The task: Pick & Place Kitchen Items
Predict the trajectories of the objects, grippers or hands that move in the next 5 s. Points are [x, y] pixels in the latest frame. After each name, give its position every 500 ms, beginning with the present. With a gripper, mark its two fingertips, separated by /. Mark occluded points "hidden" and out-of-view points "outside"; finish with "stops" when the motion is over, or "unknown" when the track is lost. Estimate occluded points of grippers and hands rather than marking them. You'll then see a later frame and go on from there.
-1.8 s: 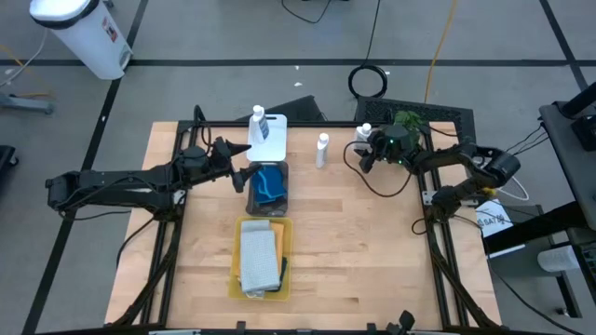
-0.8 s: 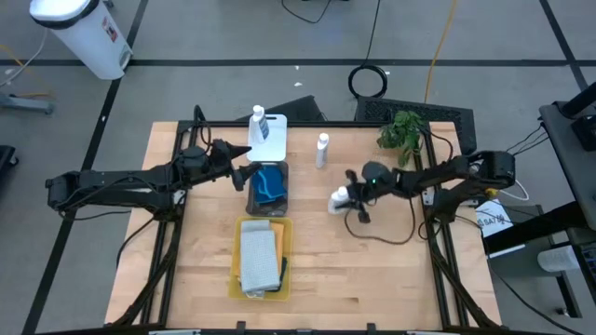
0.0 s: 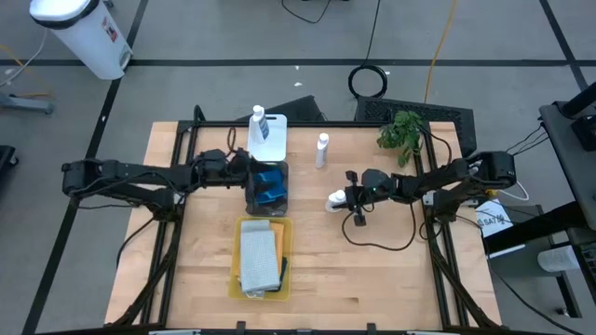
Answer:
white plastic bottle: [335, 201] [335, 201] [335, 201] [335, 201] [335, 201] [335, 201] [334, 200] [326, 189] [301, 160] [279, 130] [271, 121]
robot's left gripper: [275, 168]/[278, 183] [315, 183]/[317, 204] [334, 183]/[339, 203] [336, 186]/[339, 206] [338, 185]/[342, 205] [341, 186]/[343, 203] [342, 190]/[343, 197] [334, 178]/[336, 185] [305, 145]/[309, 151] [283, 112]/[289, 117] [271, 102]/[276, 105]

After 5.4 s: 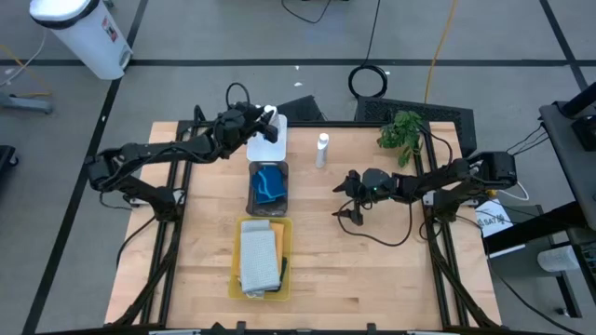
white plastic bottle: [321, 151] [321, 151] [321, 151] [321, 151] [322, 150] [323, 147] [323, 145] [326, 141] [324, 141] [313, 161] [309, 184]
robot's left gripper: [267, 107]/[272, 109] [275, 112]/[280, 115] [274, 113]/[284, 118] [271, 109]/[283, 115] [273, 132]/[283, 143] stops
robot's right gripper: [332, 212]/[332, 192] [332, 212]/[332, 191] [332, 212]/[332, 191] [332, 212]/[332, 192] [331, 184]/[337, 164] [328, 166]/[335, 147] [315, 158]/[324, 141] [322, 145]/[335, 133] [325, 142]/[333, 135] [316, 158]/[316, 156] [316, 187]/[316, 186]

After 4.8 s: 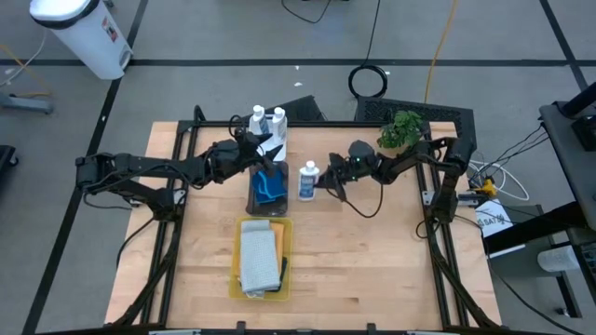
white plastic bottle: [307, 181] [312, 188] [318, 195] [318, 195] [318, 195] [318, 195] [318, 195] [318, 194] [318, 194] [316, 191] [305, 172]
robot's left gripper: [273, 134]/[283, 144] [281, 144]/[288, 154] [303, 178]/[305, 193] [321, 174]/[325, 189] [322, 174]/[325, 189] [323, 180]/[325, 191] [325, 181]/[326, 188] [325, 177]/[327, 190] [321, 178]/[323, 191] [321, 180]/[322, 187] [314, 160]/[316, 167]
robot's right gripper: [314, 183]/[314, 182] [324, 191]/[324, 189] [327, 196]/[327, 195] stops

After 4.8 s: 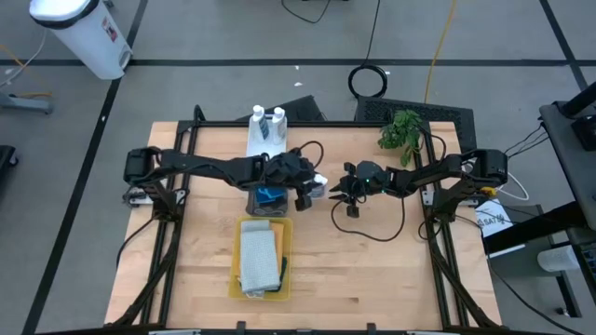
white plastic bottle: [315, 188] [291, 148] [283, 146] [276, 144] stops
robot's left gripper: [321, 175]/[323, 182] [294, 135]/[298, 142] [273, 124]/[278, 129] [269, 132]/[274, 136] [266, 130]/[277, 140] [243, 124]/[254, 136] [205, 138]/[214, 151] [224, 156]/[230, 171] [232, 170]/[236, 185] stops
robot's right gripper: [329, 196]/[329, 191] [329, 195]/[329, 191] [329, 195]/[329, 191] [329, 195]/[329, 191] [329, 195]/[329, 191] [329, 195]/[329, 191] [329, 195]/[329, 191] [329, 195]/[329, 191] [329, 195]/[329, 191] [354, 181]/[355, 176] [380, 177]/[380, 172]

